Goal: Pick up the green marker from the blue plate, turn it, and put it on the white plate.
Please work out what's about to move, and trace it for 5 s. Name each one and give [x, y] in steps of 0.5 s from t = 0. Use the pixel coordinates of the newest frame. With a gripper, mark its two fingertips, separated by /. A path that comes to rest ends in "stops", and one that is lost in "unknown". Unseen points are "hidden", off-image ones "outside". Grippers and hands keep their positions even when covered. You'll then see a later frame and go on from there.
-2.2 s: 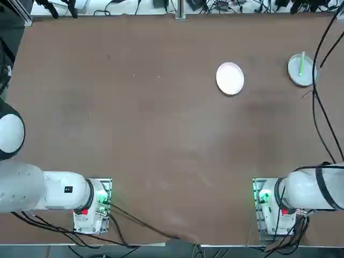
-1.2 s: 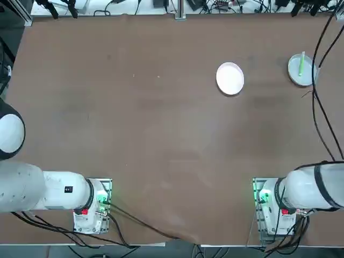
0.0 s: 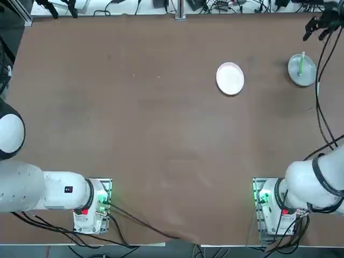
green marker: [302, 63] [302, 63] [302, 63] [302, 63] [302, 63] [302, 64] [302, 62] [305, 54] [296, 46] [274, 44] [253, 46]
right gripper: [305, 40]/[320, 40] [303, 51]/[317, 51] [300, 57]/[313, 57] [298, 61]/[310, 61] [297, 63]/[308, 63] [297, 65]/[305, 65] [299, 63]/[304, 63] [301, 54]/[307, 54] [292, 46]/[298, 47] [271, 44]/[276, 46] [250, 46]/[254, 49]

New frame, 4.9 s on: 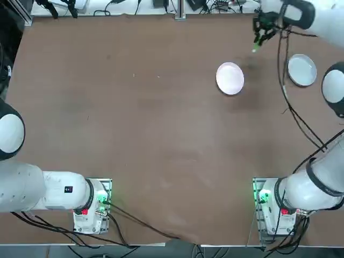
green marker: [259, 43] [242, 55] [234, 64] [232, 71] [231, 74] [231, 77] stops
right gripper: [255, 42]/[260, 45] [239, 55]/[243, 59] [232, 64]/[235, 69] [231, 70]/[232, 76] [231, 73]/[232, 79] [231, 75]/[232, 81] [230, 74]/[232, 83] [238, 55]/[244, 65] [246, 36]/[256, 47] [260, 23]/[274, 32] [281, 15]/[299, 19]

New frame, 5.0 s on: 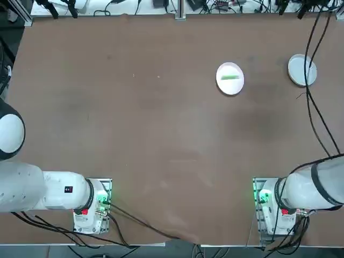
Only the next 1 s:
right gripper: [281, 15]/[299, 19] [288, 11]/[308, 13] [297, 15]/[318, 15]

